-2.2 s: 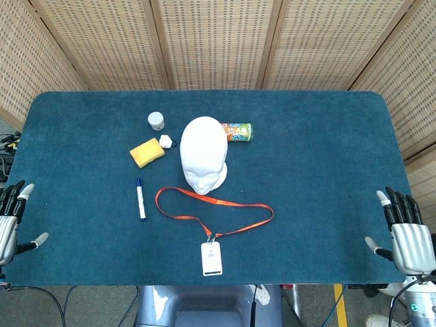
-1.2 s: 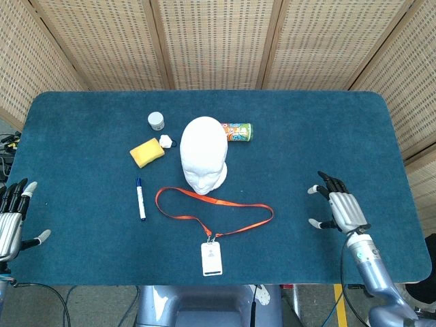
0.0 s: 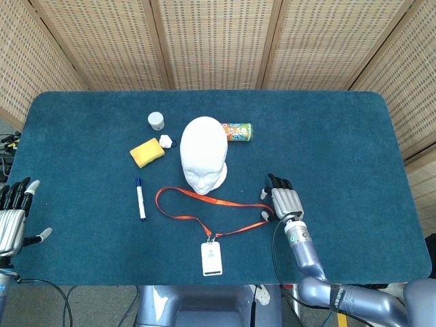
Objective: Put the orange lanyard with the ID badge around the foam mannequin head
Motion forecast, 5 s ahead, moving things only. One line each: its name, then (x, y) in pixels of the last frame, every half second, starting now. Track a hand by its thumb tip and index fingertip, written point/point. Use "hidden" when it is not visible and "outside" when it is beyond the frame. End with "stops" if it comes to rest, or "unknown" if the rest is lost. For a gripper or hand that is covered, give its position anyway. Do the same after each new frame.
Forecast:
left robot hand: (51, 229)/(38, 181) (48, 228)/(34, 180) (48, 228)/(34, 179) (70, 214)/(61, 172) (123, 193)/(126, 170) (158, 192)/(161, 177) (172, 192)/(173, 184) (175, 191)/(176, 187) (174, 188)/(174, 186) (163, 192)/(164, 189) (152, 189)/(153, 185)
right robot hand: (262, 213)/(262, 199) (260, 211)/(260, 202) (260, 209)/(260, 206) (261, 208)/(261, 205) (261, 209)/(261, 206) (261, 207)/(261, 204) (261, 205)/(261, 203) (262, 204)/(262, 201) (263, 204)/(263, 201) (260, 210)/(260, 207) (258, 204)/(258, 201)

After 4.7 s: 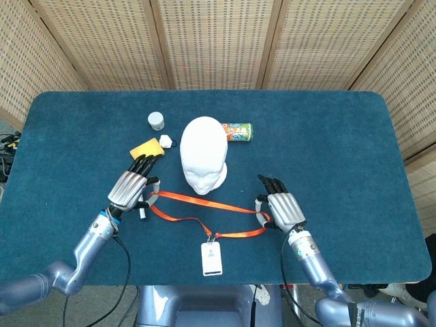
orange lanyard with ID badge: (211, 230) (207, 220) (206, 198) (209, 170) (211, 163) (215, 153) (214, 145) (217, 155) (219, 166) stops
left robot hand: (157, 196)/(157, 192) (149, 184)/(150, 181) (143, 168)/(143, 165) (142, 147)/(141, 143) (149, 133)/(149, 129) (163, 119)/(162, 115) (156, 111)/(155, 108) (160, 130)/(145, 81) (144, 136)/(130, 84) (90, 168)/(69, 116) (60, 198)/(35, 148)
right robot hand: (258, 213)/(258, 211) (258, 198)/(258, 195) (262, 179)/(263, 176) (268, 155)/(269, 152) (268, 135)/(269, 131) (260, 112)/(262, 109) (266, 102)/(267, 99) (263, 119)/(282, 70) (274, 123)/(291, 73) (326, 158)/(329, 114) (318, 189)/(307, 159)

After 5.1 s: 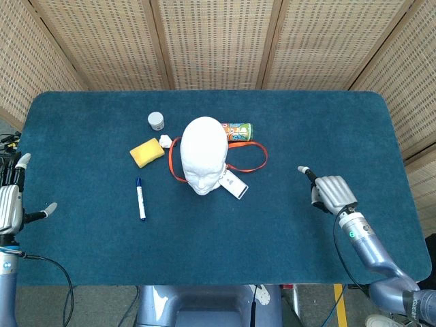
orange lanyard with ID badge: (219, 166) (219, 166) (219, 166) (220, 167) (220, 170) (220, 176) (218, 189) stops
left robot hand: (56, 204)/(29, 155) (59, 208)/(34, 158) (59, 207)/(34, 157) (59, 207)/(34, 158) (60, 207)/(35, 158) (61, 208)/(36, 158) (61, 208)/(37, 159) stops
right robot hand: (313, 195)/(299, 168) (281, 202)/(264, 183) (261, 204)/(246, 187) (248, 203)/(235, 187) (243, 207)/(233, 194) (242, 213)/(232, 201) (237, 230)/(228, 221) (227, 237)/(219, 233) (238, 228)/(230, 217) (245, 227)/(238, 218) (244, 233)/(236, 223)

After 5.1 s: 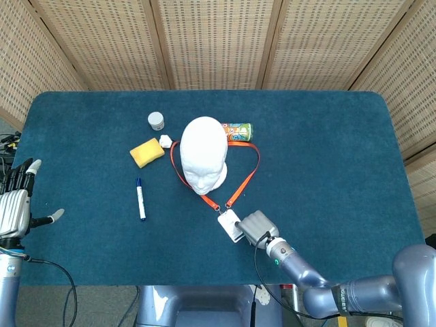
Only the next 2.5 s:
orange lanyard with ID badge: (217, 189) (216, 191) (215, 197) (215, 206) stops
right robot hand: (243, 234)/(236, 223) (242, 241)/(233, 232) (240, 250)/(231, 243) (237, 266)/(228, 259) (238, 257)/(227, 247) (274, 235)/(261, 209)

